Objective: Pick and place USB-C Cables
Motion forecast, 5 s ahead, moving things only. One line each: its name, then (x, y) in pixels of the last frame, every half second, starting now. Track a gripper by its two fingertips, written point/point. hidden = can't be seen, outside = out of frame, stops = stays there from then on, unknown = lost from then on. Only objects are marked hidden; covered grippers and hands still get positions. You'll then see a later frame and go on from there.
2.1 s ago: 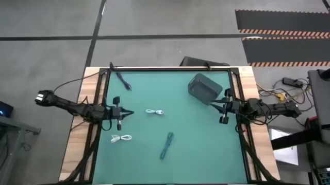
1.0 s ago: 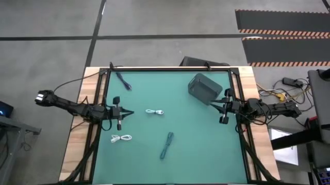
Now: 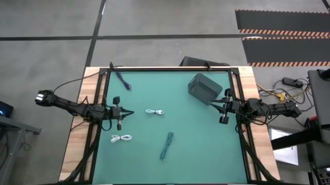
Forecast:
robot's left gripper: (134, 113)/(134, 113) (134, 111)/(134, 111) (134, 108)/(134, 108) (133, 106)/(133, 106) (137, 104)/(137, 104) (147, 106)/(147, 106) (155, 106)/(155, 106) (151, 109)/(151, 109) (151, 111)/(151, 111) (153, 108)/(153, 114) (153, 109)/(153, 115)

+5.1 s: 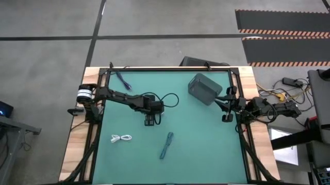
small white coiled cable: (155, 112) (155, 112) (155, 112) hidden (173, 105) (189, 97) (197, 92) (201, 90) (204, 87) (205, 83) (206, 83)
robot's left gripper: (153, 109)/(153, 115) (153, 110)/(153, 114) (153, 111)/(153, 112) (156, 110)/(156, 110) (173, 103)/(173, 103) (189, 94)/(189, 94) (193, 87)/(193, 87) (201, 85)/(201, 85) (203, 83)/(203, 84) (200, 83)/(200, 83) (204, 80)/(204, 80)
robot's right gripper: (213, 101)/(214, 99) (213, 101)/(214, 99) (213, 101)/(214, 99) (213, 101)/(214, 99) (214, 101)/(214, 99) (217, 103)/(217, 101) (219, 102)/(219, 100) (222, 101)/(222, 99) (225, 102)/(224, 100) stops

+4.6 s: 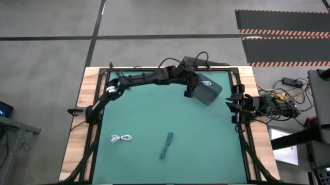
small white coiled cable: (205, 83) (207, 83) (208, 83) (205, 83) (202, 85) (204, 85) (205, 84) (199, 85) stops
robot's left gripper: (201, 81)/(201, 81) (204, 83)/(204, 83) (205, 84)/(205, 84) (201, 84)/(201, 85) (198, 87)/(198, 88) (200, 86)/(200, 87) (204, 86)/(204, 87) (196, 87)/(196, 87) stops
robot's right gripper: (224, 102)/(224, 100) (225, 101)/(225, 99) (225, 102)/(225, 99) (225, 102)/(225, 100) (225, 102)/(225, 99) (219, 90)/(219, 88) (216, 96)/(216, 94) (212, 95)/(213, 91) (200, 92)/(202, 85) (197, 87)/(199, 82) (198, 83)/(198, 83)

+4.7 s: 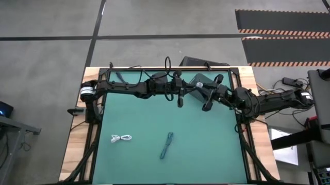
small white coiled cable: (199, 85) (198, 81) (197, 77) (196, 72) (203, 78) (205, 82) (206, 88) (205, 90) (205, 91) (203, 90) (203, 89)
robot's left gripper: (196, 87)/(196, 88) (196, 87)/(196, 90) (186, 86)/(186, 93) (165, 85)/(166, 92) (157, 86)/(158, 94) (157, 88)/(157, 95) (155, 87)/(156, 94) (155, 87)/(156, 94) (155, 87)/(156, 94) (155, 87)/(156, 94) (156, 90)/(156, 96)
robot's right gripper: (198, 85)/(199, 83) (199, 83)/(199, 82) (198, 79)/(198, 79) (197, 71)/(197, 71) (199, 74)/(199, 74) (201, 80)/(201, 80) (200, 86)/(200, 86) (199, 87)/(199, 87) (199, 89)/(199, 89) (197, 88)/(198, 86) (197, 85)/(199, 83)

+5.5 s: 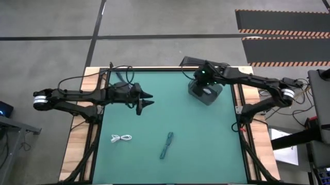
robot's left gripper: (152, 97)/(154, 102) (147, 106)/(148, 110) (144, 117)/(145, 120) (146, 125)/(148, 128) (129, 131)/(129, 135) (121, 133)/(121, 140) (120, 134)/(120, 141) (119, 133)/(120, 140) (119, 133)/(119, 140) (118, 135)/(119, 138) (120, 135)/(120, 136)
robot's right gripper: (195, 82)/(196, 80) (191, 84)/(192, 82) (190, 86)/(191, 84) (190, 87)/(190, 85) stops

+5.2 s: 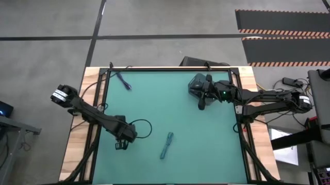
white bundled cable: hidden hidden (158, 118) (168, 113) (173, 110) (173, 109) (174, 108) (174, 107) stops
robot's left gripper: (123, 135)/(123, 135) (142, 122)/(142, 122) (159, 115)/(159, 116) (170, 110)/(170, 111) (175, 109)/(175, 109) (175, 107)/(175, 107) (175, 106)/(175, 107) (175, 106)/(175, 107) (175, 106)/(175, 107) (174, 104)/(176, 109) (170, 104)/(171, 110)
robot's right gripper: (190, 89)/(190, 88) (188, 93)/(189, 92) (188, 99)/(189, 97) (190, 103)/(190, 101) (191, 106)/(191, 103) (182, 109)/(182, 103) (176, 111)/(176, 104) (173, 109)/(172, 104) (172, 106)/(172, 106) (172, 107)/(172, 106) (174, 104)/(174, 104)

